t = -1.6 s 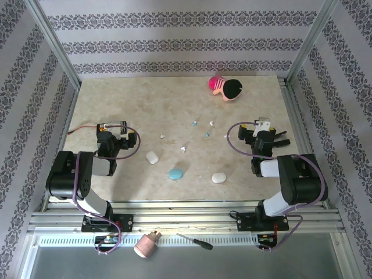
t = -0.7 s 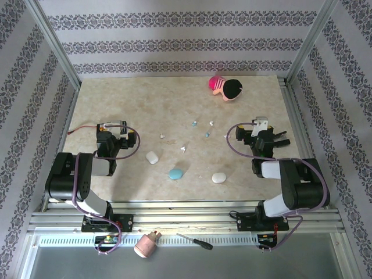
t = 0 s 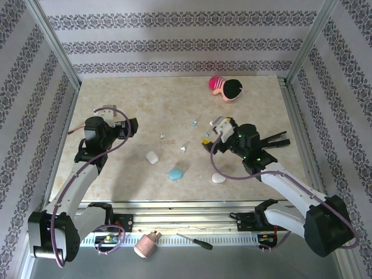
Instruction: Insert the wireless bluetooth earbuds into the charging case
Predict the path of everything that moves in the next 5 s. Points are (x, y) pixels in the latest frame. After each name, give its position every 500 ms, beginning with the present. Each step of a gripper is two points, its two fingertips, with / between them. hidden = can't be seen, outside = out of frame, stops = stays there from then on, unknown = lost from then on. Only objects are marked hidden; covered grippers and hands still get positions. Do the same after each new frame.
blue charging case: (176, 174) (176, 174) (176, 174) (176, 171) (179, 158) (181, 147) (181, 145) stops
robot's left gripper: (114, 118)/(134, 119) (118, 130)/(137, 128) (119, 130)/(138, 128) (120, 130)/(138, 129) (123, 130)/(140, 129) (152, 121)/(164, 139) (174, 136)/(177, 157) (179, 139)/(180, 152) (180, 141)/(181, 151) stops
robot's right gripper: (204, 138)/(220, 122) (181, 174)/(183, 155) (178, 179)/(178, 166) (178, 179)/(178, 169) (178, 174)/(178, 167) (186, 150)/(187, 143) (185, 148)/(185, 142) (184, 150)/(185, 143) (184, 149)/(185, 143) (185, 150)/(185, 143) (185, 150)/(186, 137)

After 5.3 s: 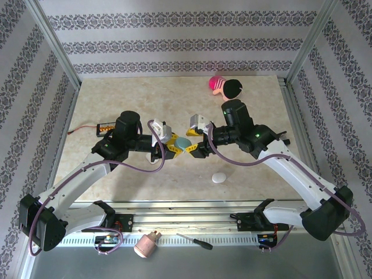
blue charging case: (183, 143) (183, 144) (183, 141) (184, 139) (182, 136) (179, 135) (178, 135) (177, 135) (176, 134) (174, 133) (169, 134)
robot's left gripper: (181, 143)/(182, 150) (181, 144)/(182, 151) (182, 143)/(182, 150) (182, 141)/(183, 148) (181, 139)/(183, 145) (176, 138)/(179, 144) (175, 137)/(177, 143) (175, 138)/(177, 144) (175, 138)/(177, 144) (175, 137)/(177, 143) (166, 137)/(168, 143)
robot's right gripper: (186, 149)/(187, 135) (188, 141)/(191, 127) (189, 136)/(194, 120) (196, 135)/(204, 117) (215, 116)/(229, 113) (210, 125)/(222, 125) (198, 128)/(207, 128) (199, 132)/(207, 132) (202, 137)/(210, 136) (205, 133)/(213, 131) (207, 137)/(212, 132)

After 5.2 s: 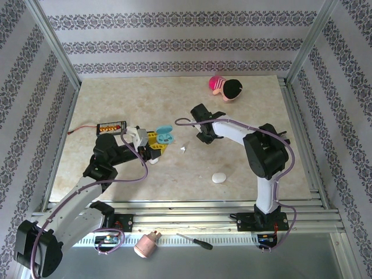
blue charging case: (164, 135) (164, 136) (164, 136) (164, 136) (166, 136) (168, 135) (170, 133) (171, 132) (172, 133) (173, 132) (174, 130)
blue earbud: hidden hidden hidden hidden hidden hidden (203, 138) (197, 136) (193, 136) hidden hidden
robot's left gripper: (163, 137)/(166, 144) (163, 139)/(166, 145) (163, 139)/(166, 145) (163, 139)/(166, 146) (164, 139)/(166, 146) (167, 137)/(169, 143) (169, 136)/(172, 142) (170, 135)/(173, 141) (171, 136)/(174, 142) (172, 136)/(174, 141) (172, 133)/(175, 138)
robot's right gripper: (208, 138)/(212, 133) (207, 139)/(209, 135) (206, 138)/(209, 134) (207, 138)/(209, 135) (207, 136)/(209, 135) (208, 136)/(209, 137) (202, 134)/(203, 135) (198, 131)/(198, 132) (194, 132)/(194, 133) (191, 131)/(191, 132) (189, 129)/(190, 130)

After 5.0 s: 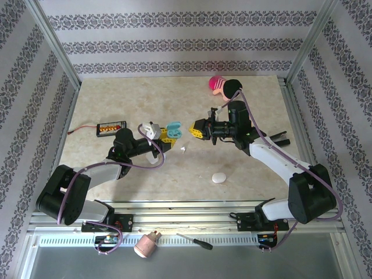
blue charging case: (174, 130) (170, 126) (145, 112) (135, 109) (133, 108) (132, 108) (133, 109) (133, 109) (137, 112) (154, 121) (164, 125)
robot's left gripper: (172, 133)/(175, 138) (168, 130)/(172, 135) (144, 116)/(149, 120) (132, 112)/(138, 114) (132, 112)/(137, 115) (132, 113)/(137, 115) (132, 113)/(137, 116) (133, 114)/(138, 116) (134, 116)/(139, 119) (152, 125)/(157, 129) (167, 132)/(170, 136)
robot's right gripper: (189, 129)/(189, 130) (194, 129)/(198, 134) (173, 163)/(181, 159) (164, 180)/(167, 172) (162, 182)/(163, 175) (159, 181)/(160, 174) (157, 177)/(157, 174) (160, 170)/(161, 168) (179, 155)/(181, 154) (195, 156)/(197, 156) (186, 136)/(187, 135)

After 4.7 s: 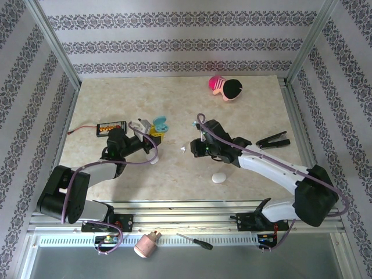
blue charging case: (160, 124) (166, 126) (171, 127) (173, 127) (173, 127) (172, 126) (167, 124) stops
robot's left gripper: (159, 128)/(163, 133) (170, 133)/(173, 137) (173, 133)/(175, 138) (172, 132)/(175, 136) (172, 131)/(175, 136) (172, 130)/(175, 135) (166, 128)/(168, 133) stops
robot's right gripper: (192, 146)/(194, 146) (181, 133)/(182, 132) (177, 130)/(179, 129) (178, 131)/(179, 130) (178, 131)/(181, 129) (178, 130)/(185, 127) (198, 120)/(207, 120) (194, 118)/(202, 119) (195, 120)/(196, 120) (199, 125)/(199, 125) (203, 140)/(203, 140)

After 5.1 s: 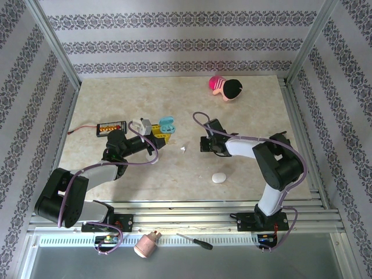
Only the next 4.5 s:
blue charging case: (167, 125) (165, 124) (159, 122) (153, 121) (150, 120) (150, 120) (150, 121) (150, 121) (152, 121) (161, 121)
blue earbud: (170, 128) (169, 128) (163, 125) (157, 124) (154, 124) (154, 124) (154, 124) (154, 124) (156, 124) (165, 124)
robot's left gripper: (166, 129)/(169, 134) (166, 129)/(169, 134) (156, 125)/(159, 130) (149, 124)/(153, 128) (149, 125)/(153, 129) (149, 125)/(153, 129) (149, 125)/(153, 129) (149, 125)/(153, 129) (151, 126)/(155, 130) (161, 124)/(165, 129)
robot's right gripper: (204, 144)/(205, 144) (204, 146)/(209, 146) (201, 148)/(209, 143) (203, 152)/(207, 147) (201, 150)/(204, 146) (200, 152)/(203, 147) (202, 154)/(205, 149) (204, 153)/(205, 151) (205, 144)/(207, 142) (189, 132)/(191, 131)

